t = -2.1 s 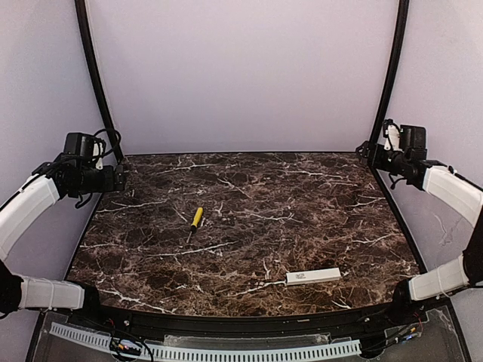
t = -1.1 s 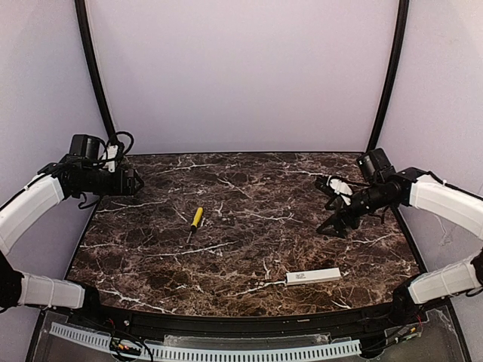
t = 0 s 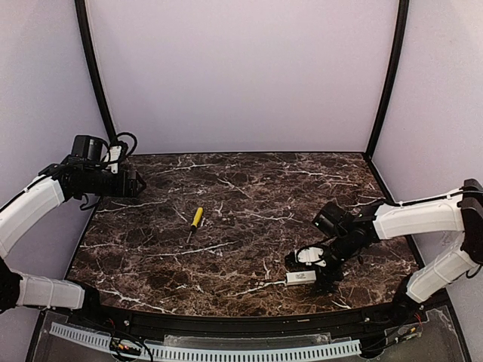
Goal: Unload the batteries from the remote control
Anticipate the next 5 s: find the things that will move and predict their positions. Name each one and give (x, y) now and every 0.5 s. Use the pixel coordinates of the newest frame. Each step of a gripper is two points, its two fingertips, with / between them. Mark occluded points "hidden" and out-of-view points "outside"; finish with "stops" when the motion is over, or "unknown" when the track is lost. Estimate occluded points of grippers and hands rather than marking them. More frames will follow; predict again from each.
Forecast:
white remote control body: (313, 277) (313, 275) (309, 271) (289, 257) (268, 238) (256, 224) (252, 220) (247, 216) (245, 221) stops
white battery cover: (313, 275) (313, 273) (309, 269) (289, 254) (268, 235) (256, 222) (253, 218) (248, 213) (246, 219) stops
robot's left gripper: (125, 186)/(146, 186) (125, 185)/(146, 186) (131, 185)/(150, 187) (150, 186)/(165, 189) (157, 179)/(169, 186) (186, 180)/(192, 193) (208, 191)/(209, 214) (219, 202)/(219, 226) (220, 204)/(222, 224) (222, 209)/(223, 227) (224, 216)/(224, 225)
robot's right gripper: (311, 295)/(307, 268) (310, 287)/(307, 267) (305, 276)/(304, 267) (284, 261)/(284, 252) (262, 243)/(262, 234) (253, 229)/(253, 219) (250, 226)/(250, 216) (243, 219)/(243, 209) (240, 226)/(240, 216) (237, 231)/(236, 222) (236, 229)/(236, 220)

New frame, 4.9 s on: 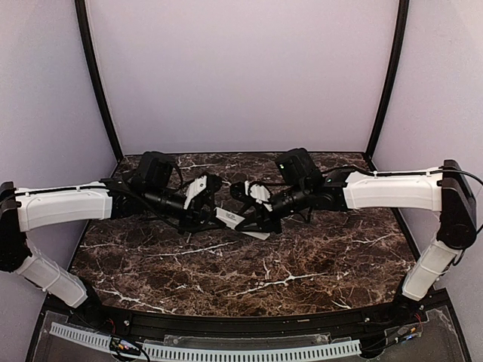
white remote control body: (242, 223) (242, 222) (242, 207) (250, 196) (256, 190) (259, 189) (258, 191) (259, 186) (262, 177) (264, 176) (266, 174)
white battery cover: (243, 222) (243, 219) (243, 204) (250, 193) (256, 187) (259, 186) (259, 188) (260, 183) (262, 174) (264, 173) (266, 170)
robot's left gripper: (224, 216)/(224, 225) (224, 214)/(224, 223) (224, 201)/(225, 210) (231, 188)/(233, 198) (237, 186)/(238, 195) (240, 184)/(240, 193) (241, 184)/(241, 194) (241, 181)/(241, 190) (243, 173)/(244, 182) stops
robot's right gripper: (236, 229)/(236, 220) (236, 233)/(238, 206) (271, 181)/(280, 174) (284, 170)/(292, 183) (285, 169)/(291, 188) (279, 175)/(283, 193) (277, 177)/(281, 199) (284, 179)/(289, 201) (280, 174)/(281, 195) (273, 174)/(272, 186) (275, 171)/(273, 178)

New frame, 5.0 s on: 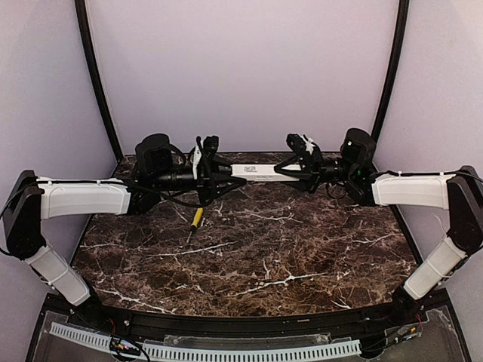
white remote control body: (266, 173) (266, 175) (267, 176) (268, 178) (268, 179) (267, 182) (267, 184) stops
white battery cover: (266, 170) (266, 172) (267, 173) (268, 175) (268, 175) (267, 178) (267, 181) stops
robot's left gripper: (245, 171)/(245, 181) (245, 172)/(246, 181) (246, 174)/(247, 184) (246, 176)/(247, 185) (246, 177)/(247, 186) (246, 177)/(247, 187) (247, 176)/(248, 191) (247, 177)/(248, 194) (250, 184)/(251, 198) (251, 186)/(252, 195) (250, 188)/(251, 197)
robot's right gripper: (275, 171)/(273, 177) (277, 173)/(274, 182) (280, 172)/(277, 189) (289, 173)/(288, 186) (290, 177)/(290, 183) (291, 177)/(291, 183) (291, 180)/(291, 186) (290, 180)/(290, 186) (291, 180)/(290, 186) (290, 180)/(290, 186) (297, 169)/(298, 182)

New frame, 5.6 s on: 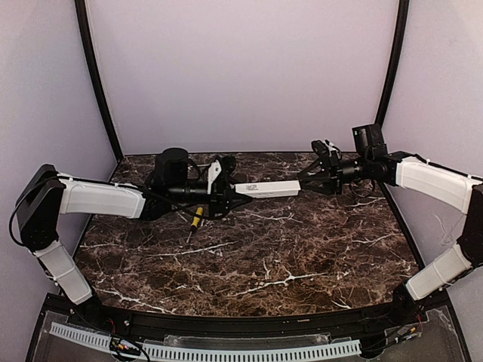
white remote control body: (267, 190) (267, 194) (267, 196) (267, 196) (261, 203) (250, 213) (246, 220) (247, 229) (248, 238) (248, 239) (249, 242)
white battery cover: (267, 187) (267, 189) (267, 188) (267, 189) (269, 183) (293, 159) (323, 169) (320, 191) (309, 209) stops
robot's left gripper: (250, 191)/(251, 199) (251, 194)/(252, 202) (251, 196)/(252, 204) (252, 196)/(253, 204) (244, 204)/(245, 212) (232, 215)/(235, 222) (231, 221)/(234, 228) (232, 231)/(235, 237) (235, 238)/(237, 245) (235, 238)/(237, 245) (236, 244)/(238, 251)
robot's right gripper: (298, 177)/(300, 185) (297, 179)/(299, 185) (293, 180)/(294, 184) (287, 184)/(288, 185) (290, 179)/(290, 179) (312, 156)/(312, 156) (329, 166)/(330, 166) (319, 190)/(320, 189) (308, 202)/(308, 201) (292, 223)/(305, 210) (284, 216)/(299, 205)

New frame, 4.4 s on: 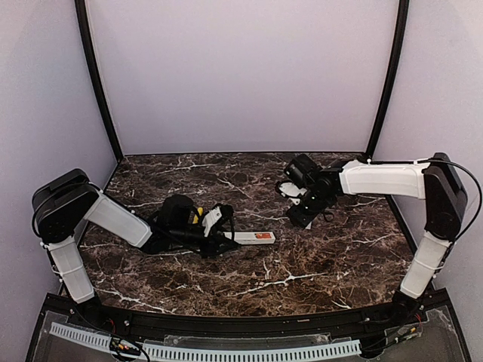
robot's left gripper: (235, 238)/(237, 245) (235, 242)/(237, 249) (237, 245)/(238, 253) (232, 245)/(235, 256) (230, 244)/(234, 256) (218, 219)/(225, 230) (176, 202)/(200, 210) (176, 215)/(193, 219) (188, 231)/(199, 235) (189, 231)/(196, 234) (192, 230)/(195, 231)
robot's right gripper: (294, 223)/(306, 210) (285, 217)/(299, 206) (284, 210)/(298, 201) (283, 210)/(298, 201) (283, 210)/(298, 202) (282, 207)/(297, 199) (280, 200)/(303, 191) (295, 187)/(319, 188) (297, 194)/(320, 194) stops

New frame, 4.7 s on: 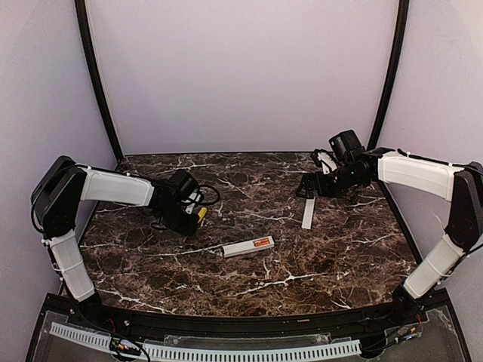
yellow-handled screwdriver: (195, 222) (209, 214) (225, 210) (243, 213) (254, 219) (259, 220) (261, 219) (262, 221) (269, 213) (280, 200) (289, 203)
robot's left gripper: (190, 231)/(193, 232) (198, 227)/(200, 228) (219, 220)/(221, 222) (237, 218)/(238, 221) (248, 225)/(248, 228) (252, 225)/(252, 228) (252, 224)/(252, 227) (252, 225)/(253, 229) (245, 203)/(253, 232) (231, 201)/(245, 227) (224, 209)/(236, 232)
robot's right gripper: (297, 194)/(321, 193) (296, 193)/(320, 193) (288, 182)/(307, 186) (281, 182)/(292, 194) (267, 198)/(277, 211) (262, 211)/(271, 219) (264, 214)/(270, 219) (266, 218)/(269, 220) (269, 213)/(272, 214) (286, 196)/(289, 196) (294, 201)/(298, 201)

